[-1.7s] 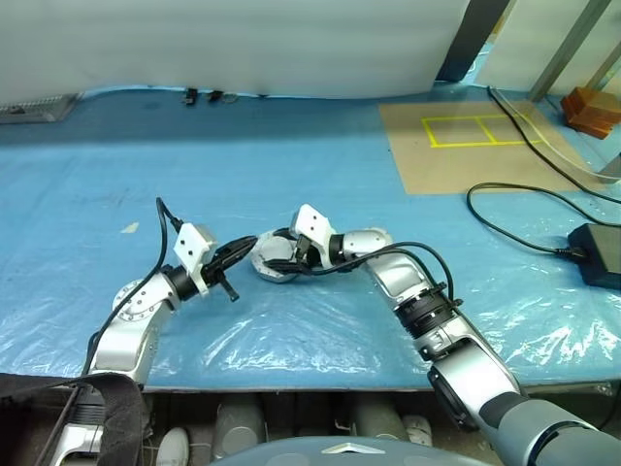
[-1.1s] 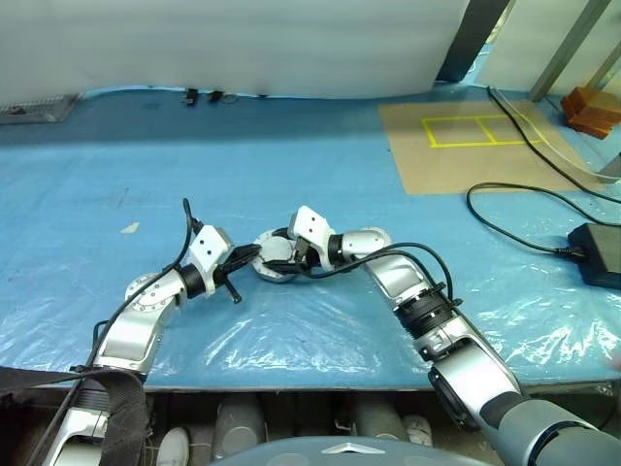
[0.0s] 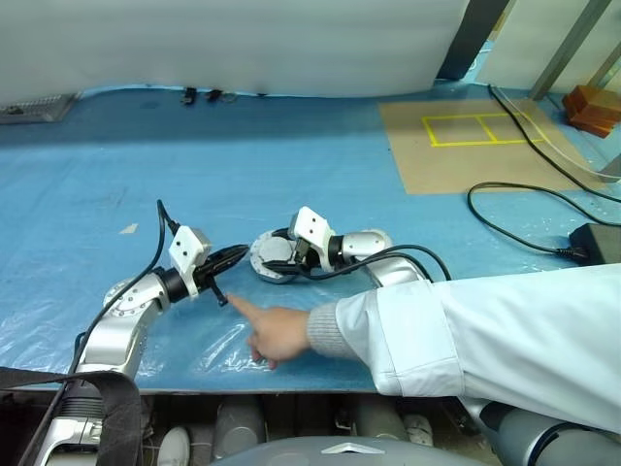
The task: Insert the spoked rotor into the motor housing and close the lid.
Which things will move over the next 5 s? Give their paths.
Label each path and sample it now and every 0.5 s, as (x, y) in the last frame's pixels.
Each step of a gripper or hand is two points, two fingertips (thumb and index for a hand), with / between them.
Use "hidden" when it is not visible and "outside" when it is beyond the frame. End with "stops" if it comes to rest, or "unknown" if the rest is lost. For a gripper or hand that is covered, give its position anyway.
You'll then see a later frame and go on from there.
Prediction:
left gripper: (247, 246)/(248, 249) (237, 260)/(238, 263) (230, 269)/(231, 272) (227, 270)/(228, 273) (227, 268)/(229, 271) (229, 267)/(230, 271) (231, 267)/(232, 271) (239, 259)/(241, 262) (265, 245)/(266, 249) (274, 248)/(275, 252) (274, 248)/(275, 252)
right gripper: (262, 264)/(272, 233) (263, 264)/(272, 234) (263, 264)/(271, 234) (263, 264)/(271, 235) (263, 263)/(272, 234) (264, 262)/(272, 233) (264, 260)/(273, 231) (266, 268)/(273, 238) (266, 268)/(274, 237) (266, 271)/(277, 235) (274, 273)/(285, 236)
human hand: (254, 322)/(227, 296) (265, 327)/(235, 312) (272, 330)/(240, 321) outside outside outside outside outside outside outside outside

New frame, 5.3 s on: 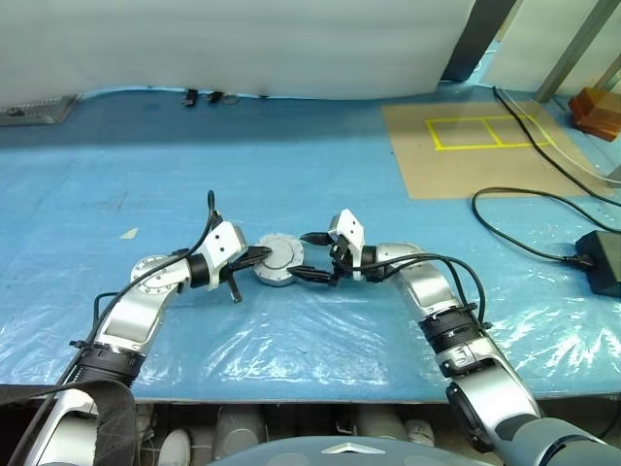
round silver lid: (278, 256) (278, 256) (278, 256) (276, 256) (274, 255) (271, 254) (271, 244) (278, 223) (277, 211) (267, 214) (266, 213)
silver motor housing: (278, 261) (278, 262) (278, 262) (276, 262) (274, 261) (272, 260) (272, 250) (279, 229) (278, 215) (268, 218) (267, 217)
left gripper: (271, 249)/(272, 252) (271, 249)/(272, 252) (270, 248)/(271, 252) (269, 247)/(270, 251) (267, 245)/(268, 249) (265, 241)/(266, 245) (254, 231)/(258, 234) (238, 220)/(250, 221) (260, 212)/(259, 223) (272, 205)/(268, 219) (265, 199)/(264, 214)
right gripper: (286, 270)/(300, 237) (288, 261)/(300, 254) (287, 255)/(296, 259) (287, 255)/(294, 260) (286, 257)/(293, 263) (285, 256)/(291, 262) (287, 244)/(292, 251) (295, 223)/(297, 232) (294, 213)/(296, 223) (286, 215)/(289, 225) (285, 214)/(289, 225)

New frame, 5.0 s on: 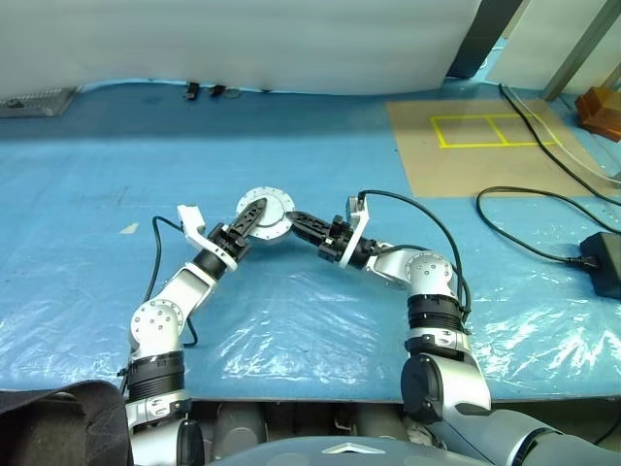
round silver lid: (266, 213) (269, 217) (274, 222) (279, 227) (276, 221) (275, 217) (277, 229) (275, 222) (270, 224) (284, 237) (283, 238)
silver motor housing: (267, 217) (270, 221) (275, 226) (279, 231) (277, 225) (276, 221) (278, 234) (276, 227) (271, 229) (285, 240) (284, 240)
left gripper: (265, 199)/(264, 214) (267, 204)/(266, 218) (270, 210)/(268, 224) (273, 216)/(271, 230) (268, 208)/(268, 223) (265, 204)/(266, 219) (270, 217)/(269, 233) (267, 209)/(267, 225) (264, 212)/(263, 227) (285, 235)/(281, 244) (298, 236)/(293, 245)
right gripper: (285, 214)/(289, 225) (287, 213)/(291, 227) (290, 213)/(294, 228) (292, 213)/(296, 230) (291, 205)/(294, 223) (289, 201)/(292, 218) (284, 221)/(289, 236) (288, 217)/(292, 229) (284, 218)/(289, 230) (292, 212)/(297, 225) (288, 207)/(295, 222)

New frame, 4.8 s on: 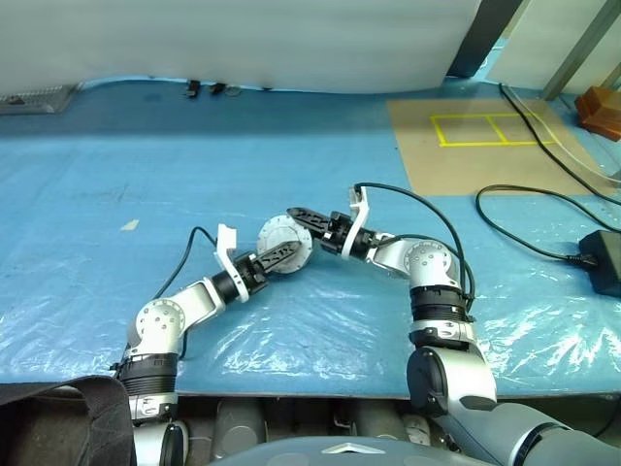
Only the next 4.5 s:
round silver lid: (284, 244) (280, 228) (278, 219) (277, 218) (242, 206) (180, 192) (124, 195) (101, 204) (105, 206) (107, 205)
silver motor housing: (285, 246) (282, 231) (279, 222) (278, 220) (243, 208) (182, 195) (127, 199) (104, 208) (108, 210) (110, 209)
left gripper: (300, 244)/(294, 251) (296, 226)/(293, 236) (294, 216)/(291, 227) (294, 215)/(291, 226) (259, 201)/(256, 212) (194, 182)/(197, 195) (135, 181)/(144, 194) (103, 190)/(123, 205) (101, 189)/(125, 209) (143, 187)/(177, 186)
right gripper: (287, 211)/(295, 225) (289, 202)/(294, 216) (290, 195)/(294, 210) (288, 189)/(295, 207) (288, 183)/(297, 204) (290, 180)/(300, 200) (289, 177)/(301, 197) (290, 178)/(301, 198) (282, 192)/(293, 203) (288, 205)/(310, 199)

